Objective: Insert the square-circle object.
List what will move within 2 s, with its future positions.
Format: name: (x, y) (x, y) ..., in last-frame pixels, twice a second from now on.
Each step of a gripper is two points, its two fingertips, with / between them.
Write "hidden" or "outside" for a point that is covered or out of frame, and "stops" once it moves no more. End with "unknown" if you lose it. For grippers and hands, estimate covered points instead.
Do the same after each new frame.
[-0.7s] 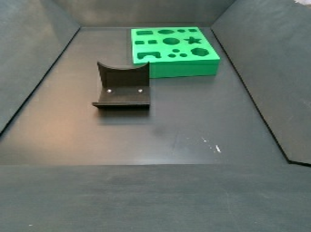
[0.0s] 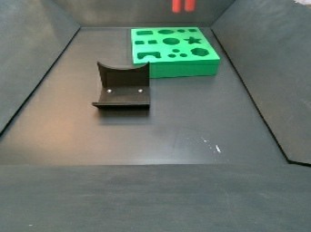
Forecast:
red square-circle peg: (184, 2) (189, 8) (190, 13) (189, 16) (190, 25)
robot gripper: outside (179, 3)/(201, 2) (179, 11)/(202, 10) (178, 16)/(200, 14) (179, 25)/(201, 25)

